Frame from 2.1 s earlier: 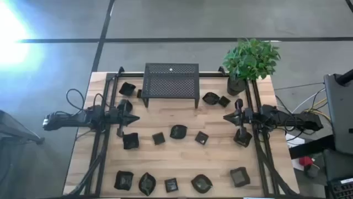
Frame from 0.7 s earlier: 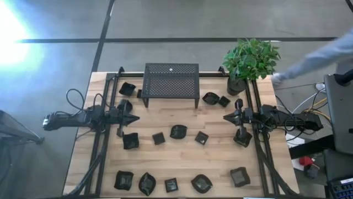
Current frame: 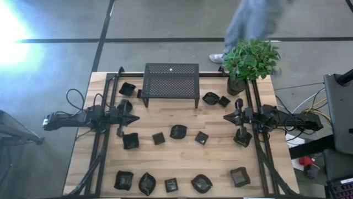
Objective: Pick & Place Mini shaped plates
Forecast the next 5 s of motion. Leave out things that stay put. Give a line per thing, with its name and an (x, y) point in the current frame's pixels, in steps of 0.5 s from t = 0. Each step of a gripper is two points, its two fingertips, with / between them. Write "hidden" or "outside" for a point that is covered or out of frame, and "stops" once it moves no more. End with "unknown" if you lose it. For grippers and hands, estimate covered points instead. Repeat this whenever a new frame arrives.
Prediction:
robot's right gripper: (223, 118)/(223, 117) (224, 117)/(224, 116) (224, 117)/(224, 116) (224, 113)/(224, 113) (224, 113)/(224, 113) (224, 113)/(224, 113) (224, 112)/(224, 111) (224, 109)/(225, 108) stops

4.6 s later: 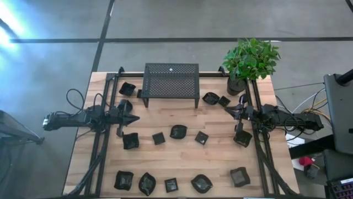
robot's right gripper: (224, 109)/(224, 108) (224, 109)/(224, 108) (225, 107)/(225, 106) (220, 106)/(220, 106) (209, 117)/(209, 116) (202, 122)/(201, 121) (196, 128)/(196, 127) (193, 130)/(193, 129) (190, 131)/(190, 130) stops

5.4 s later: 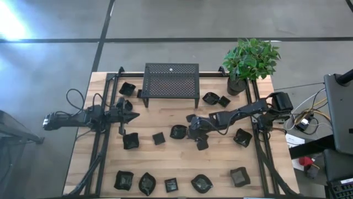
black leaf-shaped mini plate: (178, 132) (178, 132) (178, 132) (178, 132) (178, 132) (180, 131) (181, 129) (188, 123) (196, 117) (208, 112) (214, 102)
robot's right gripper: (186, 138)/(186, 136) (185, 140)/(184, 137) (185, 141)/(183, 137) (184, 140)/(182, 136) (185, 138)/(183, 135) (184, 137)/(183, 137) (183, 137)/(183, 137) (186, 133)/(186, 133) (198, 123)/(198, 123) (210, 118)/(210, 118) (213, 108)/(213, 108)

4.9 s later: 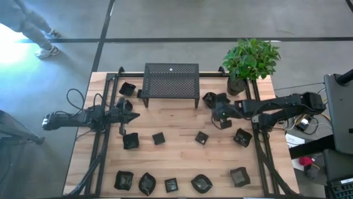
black leaf-shaped mini plate: (214, 103) (213, 100) (212, 97) stops
robot's right gripper: (214, 110)/(214, 109) (213, 105)/(213, 105) (212, 103)/(212, 103) (212, 104)/(212, 104) (212, 105)/(212, 105) (211, 105)/(211, 104) (211, 106)/(210, 103) (211, 103)/(210, 101) (211, 103)/(211, 102) (212, 105)/(211, 105) (213, 104)/(213, 104)

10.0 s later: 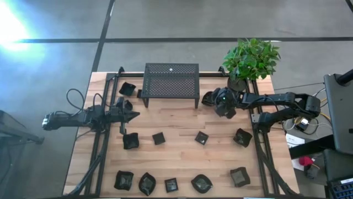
robot's right gripper: (214, 104)/(214, 104) (214, 103)/(214, 103) (213, 104)/(213, 104) (213, 105)/(213, 105) (213, 105)/(213, 105) (214, 105)/(214, 105) (214, 106)/(213, 104) (215, 104)/(213, 102) (215, 103)/(214, 101) (215, 97)/(215, 97) (215, 94)/(215, 94)

